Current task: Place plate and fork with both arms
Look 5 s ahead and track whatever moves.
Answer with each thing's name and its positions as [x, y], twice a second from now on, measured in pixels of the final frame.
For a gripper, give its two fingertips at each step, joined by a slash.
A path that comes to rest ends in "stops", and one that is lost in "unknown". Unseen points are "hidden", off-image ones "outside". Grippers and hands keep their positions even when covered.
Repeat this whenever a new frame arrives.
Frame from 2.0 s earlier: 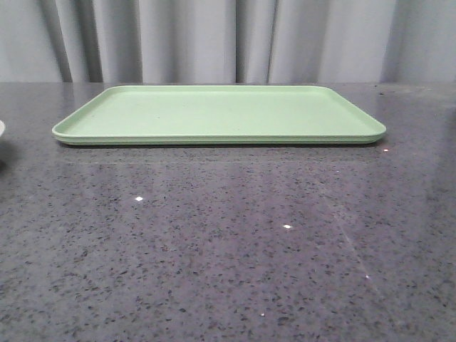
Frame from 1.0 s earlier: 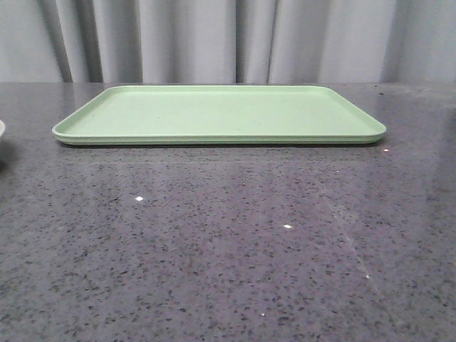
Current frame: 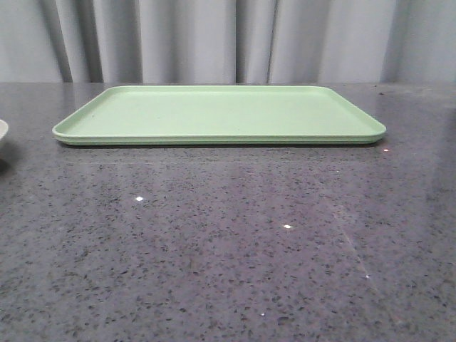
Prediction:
pale pink plate: [3, 132] [9, 139] [16, 145] [29, 66] [56, 29] [125, 33] [212, 42] [220, 59] [223, 85] [223, 100] [223, 103]
yellow fork: hidden [2, 136] [5, 137] [17, 60] [68, 19] [152, 24] [234, 39] [241, 59] [242, 85] [243, 100] [243, 103]
light blue spoon: hidden hidden hidden hidden hidden [105, 29] [192, 41] [200, 56] [203, 82] [205, 97] [205, 100]
left gripper: outside outside outside outside outside [93, 76]/[105, 68] [132, 62]/[143, 56] [143, 71]/[153, 65] [150, 95]/[159, 90] [153, 111]/[162, 106] [154, 115]/[162, 109]

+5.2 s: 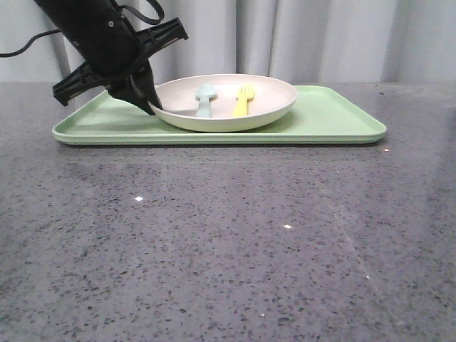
left gripper: [154, 115]/[162, 109] [143, 120]/[172, 105] [98, 65]/[138, 50] [41, 11]/[87, 1] outside outside outside outside outside outside outside
right gripper: outside outside outside outside outside outside outside outside [225, 38]/[278, 41] [215, 85]/[265, 85] [218, 104]/[267, 103]

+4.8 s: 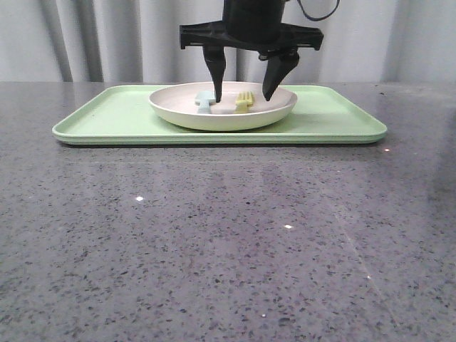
yellow fork: [243, 105] [243, 105] [243, 105] [244, 99] [245, 93] [246, 88] [294, 41] [320, 56] [329, 90] [325, 113] [325, 115]
right gripper: [218, 102]/[267, 100] [219, 108]/[268, 106] [220, 115]/[268, 112] [226, 108]/[263, 105] [231, 101]/[259, 98] [237, 94]/[254, 91] [285, 48]/[304, 43] [311, 62]/[330, 58] [322, 96]/[339, 91] [317, 119]/[336, 115] [315, 120]/[340, 117]

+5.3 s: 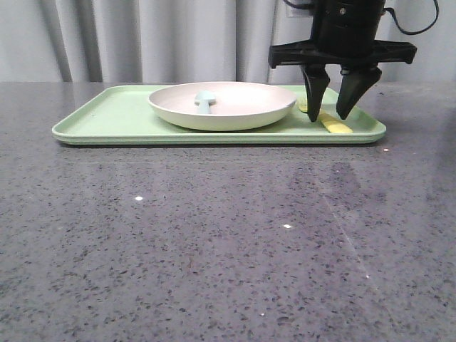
right gripper: [313, 121]/[343, 119] [326, 62]/[357, 60] outside outside outside outside outside outside outside outside outside

